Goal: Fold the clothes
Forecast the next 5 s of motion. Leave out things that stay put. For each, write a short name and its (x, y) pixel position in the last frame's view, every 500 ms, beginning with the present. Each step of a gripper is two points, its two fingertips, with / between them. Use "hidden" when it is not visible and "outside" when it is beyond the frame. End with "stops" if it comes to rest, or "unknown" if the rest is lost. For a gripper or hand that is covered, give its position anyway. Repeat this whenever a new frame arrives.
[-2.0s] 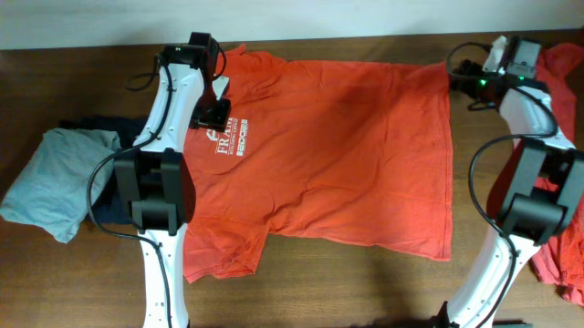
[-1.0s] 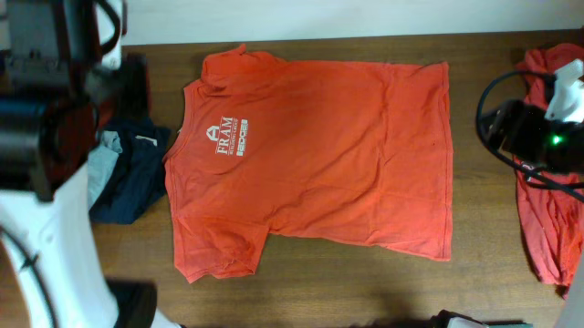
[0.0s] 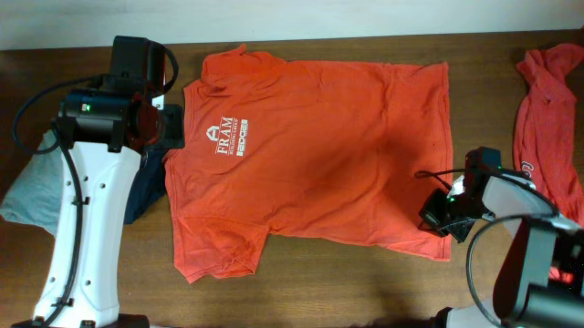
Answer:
orange-red printed T-shirt: (309, 157) (328, 169) (334, 172) stops
robot's left gripper: (135, 132)/(170, 131) (133, 131)/(172, 129) (131, 130)/(175, 128) (122, 123)/(171, 119) (145, 133)/(185, 132) (153, 174)/(182, 169) (176, 208)/(201, 202) (182, 212)/(206, 206) (188, 222)/(212, 216) (186, 216)/(211, 208) (224, 216)/(249, 220)
robot's right gripper: (421, 228)/(421, 228) (455, 244)/(455, 244) (459, 233)/(461, 235) (467, 185)/(484, 206) (448, 191)/(466, 212) (445, 197)/(465, 216) (447, 199)/(469, 219) stops

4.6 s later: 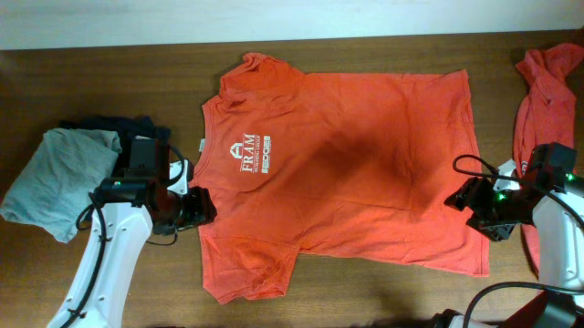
robot's left gripper: (189, 220)/(214, 213) (237, 219)/(260, 228) (265, 240)/(283, 260) (269, 262)/(287, 281) (268, 275)/(291, 294) (271, 278)/(281, 287) (271, 274)/(288, 293) (270, 277)/(288, 297) (269, 284)/(284, 297) (278, 288)/(278, 288) (282, 261)/(282, 261)

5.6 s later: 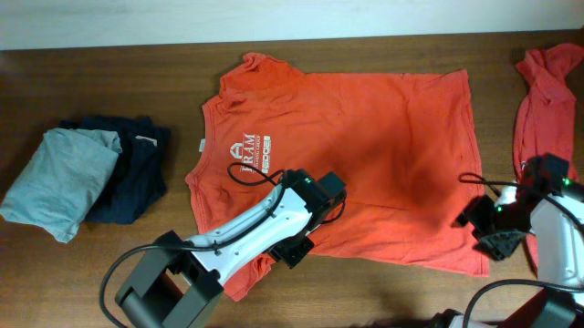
orange-red printed T-shirt: (335, 170) (335, 170) (335, 170) (336, 170) (339, 165) (339, 161) (339, 152) (339, 144) stops
robot's left gripper: (272, 254)/(272, 254) (270, 252)/(270, 252) (268, 251)/(268, 251) (263, 250)/(263, 250) (245, 241)/(245, 241) (238, 225)/(238, 225) (246, 192)/(246, 192) (249, 158)/(249, 158) (256, 151)/(256, 151) (259, 153)/(259, 153) (257, 147)/(257, 147)
robot's right gripper: (454, 227)/(475, 248) (481, 253)/(494, 280) (468, 261)/(477, 282) (479, 273)/(479, 273) (504, 256)/(505, 257) (501, 253)/(501, 254) (498, 228)/(499, 228) (491, 188)/(491, 189) (484, 169)/(484, 170) stops

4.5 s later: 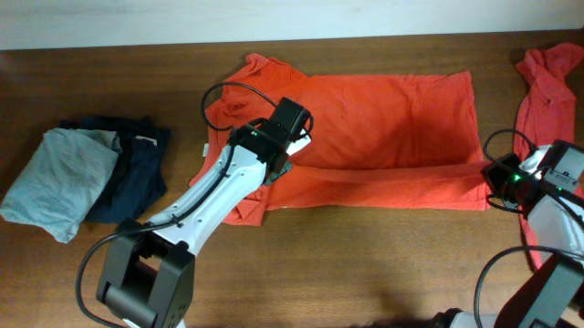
robot's left gripper: (259, 153)/(259, 153) (257, 147)/(257, 147) (238, 137)/(256, 158) (278, 167)/(278, 167) (281, 181)/(281, 181) (281, 181)/(281, 181) (281, 181)/(281, 181) (281, 181)/(281, 181) (281, 181)/(281, 181) (283, 181)/(283, 181) (289, 174)/(289, 174)
robot's right gripper: (485, 169)/(485, 169) (482, 168)/(484, 172) (470, 168)/(476, 180) (430, 186)/(430, 186) (418, 191)/(419, 191) (430, 154)/(430, 154) (448, 174)/(449, 175) (444, 176)/(444, 177) (468, 161)/(468, 161) (455, 165)/(456, 165) (463, 135)/(464, 135)

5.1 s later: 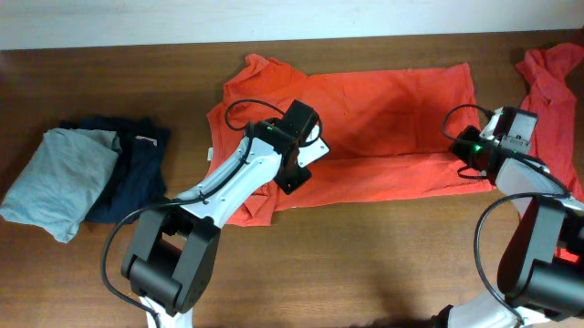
robot's left gripper: (289, 174)/(289, 174) (321, 161)/(321, 161) (319, 178)/(319, 178) stops
robot's right gripper: (458, 143)/(458, 143) (456, 168)/(456, 168) (457, 165)/(457, 165) (468, 137)/(468, 137) (479, 172)/(479, 172) (473, 157)/(473, 157) (468, 134)/(468, 134) (466, 164)/(466, 164) (460, 169)/(460, 170) (464, 160)/(464, 160) (471, 140)/(471, 141)

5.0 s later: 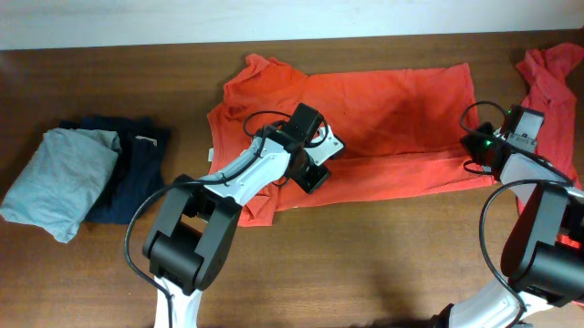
orange-red printed T-shirt: (339, 138) (339, 138) (339, 138) (338, 137) (338, 137) (338, 137) (338, 137) (332, 136) (319, 133) stops
robot's left gripper: (319, 178)/(319, 178) (315, 173)/(315, 173) (295, 124)/(295, 124) (243, 94)/(243, 94) (212, 89)/(214, 89) (221, 108)/(221, 108) (235, 132)/(235, 132) (215, 131)/(215, 131) (197, 124)/(197, 124) (196, 124)/(196, 124) (171, 104)/(184, 105)
robot's right gripper: (471, 140)/(471, 141) (433, 148)/(434, 148) (385, 162)/(386, 163) (380, 145)/(380, 145) (391, 148)/(391, 149) (428, 163)/(429, 164) (433, 174)/(435, 175) (455, 176)/(457, 178) (449, 176)/(450, 176) (455, 192)/(456, 193) (468, 163)/(478, 170)

